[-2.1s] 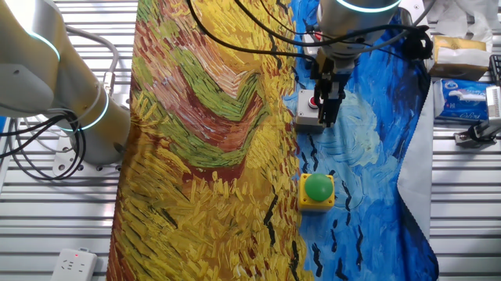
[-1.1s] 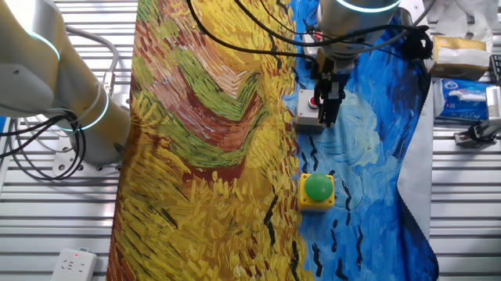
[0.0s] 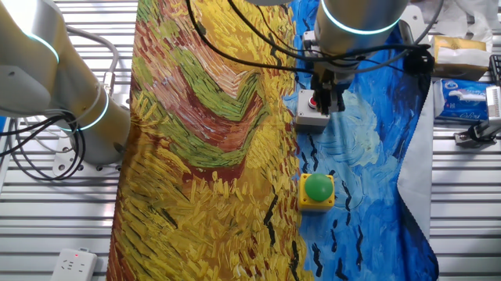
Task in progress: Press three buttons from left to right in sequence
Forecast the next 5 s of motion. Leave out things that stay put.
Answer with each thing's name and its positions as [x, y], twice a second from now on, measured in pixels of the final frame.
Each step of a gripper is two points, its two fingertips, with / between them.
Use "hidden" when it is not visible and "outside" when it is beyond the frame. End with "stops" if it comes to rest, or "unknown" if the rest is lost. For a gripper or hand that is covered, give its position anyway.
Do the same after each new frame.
gripper: [317, 94]/[320, 111] [319, 102]/[319, 103] [318, 103]/[318, 103] [318, 102]/[318, 102] [318, 103]/[318, 103] [326, 115]/[326, 115] [308, 148]/[308, 148] [311, 162]/[311, 162] [330, 159]/[330, 159] [340, 157]/[340, 157] [338, 159]/[338, 159]

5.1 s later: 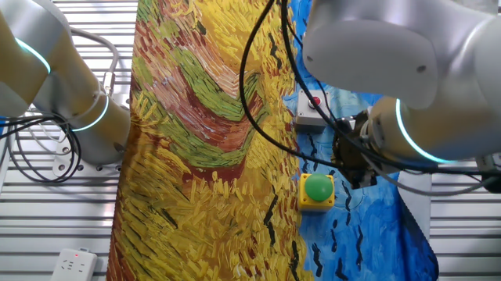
gripper: [336, 158]/[336, 158] [335, 158]/[335, 158] [334, 158]/[334, 158] [335, 158]/[335, 158] [335, 159]/[335, 159] [335, 159]/[335, 159] [329, 171]/[329, 171] [325, 173]/[325, 173] [318, 178]/[318, 178] [315, 182]/[315, 182] [315, 183]/[315, 183]

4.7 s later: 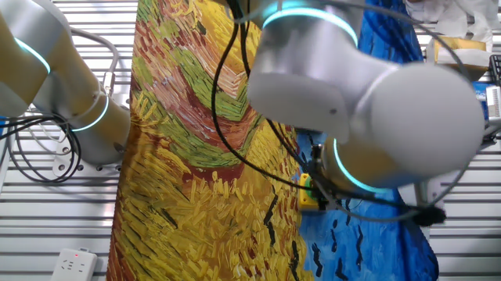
gripper: [315, 182]/[315, 182] [315, 183]/[315, 183] [314, 185]/[314, 185] [315, 186]/[315, 186] [318, 187]/[318, 187] [321, 184]/[321, 184] [322, 174]/[322, 174] [326, 159]/[326, 159] [330, 148]/[330, 148] [333, 136]/[333, 136] [335, 124]/[335, 124]

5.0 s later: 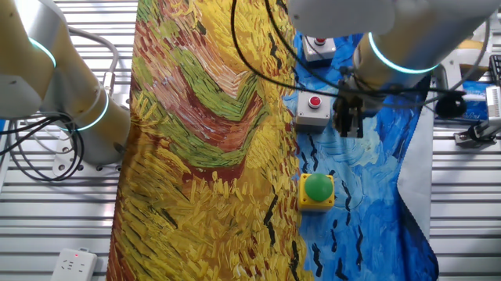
gripper: [335, 124]/[335, 124] [340, 121]/[340, 121] [339, 121]/[339, 121] [339, 121]/[339, 121] [340, 121]/[340, 121] [339, 121]/[339, 121] [339, 121]/[339, 121] [328, 117]/[328, 117] [328, 113]/[328, 113] [335, 104]/[335, 104] [329, 99]/[329, 99]

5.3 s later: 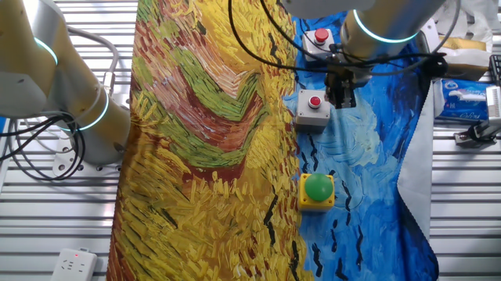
gripper: [328, 98]/[328, 98] [325, 96]/[325, 96] [325, 96]/[325, 96] [324, 97]/[324, 97] [323, 98]/[323, 98] [321, 99]/[321, 99] [322, 98]/[322, 98] [318, 99]/[318, 99] stops

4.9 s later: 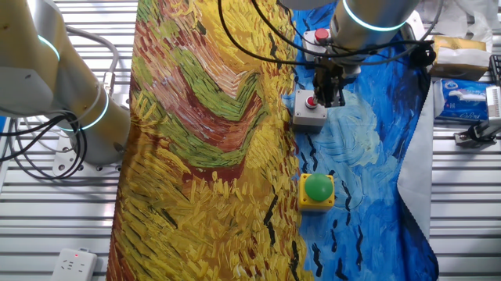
gripper: [317, 100]/[317, 100] [316, 100]/[316, 100] [318, 101]/[318, 101] [317, 100]/[317, 100] [316, 101]/[316, 101] [317, 101]/[317, 101] [315, 101]/[315, 101] [300, 101]/[300, 101] [303, 96]/[303, 96] [303, 97]/[303, 97] [298, 96]/[298, 96]

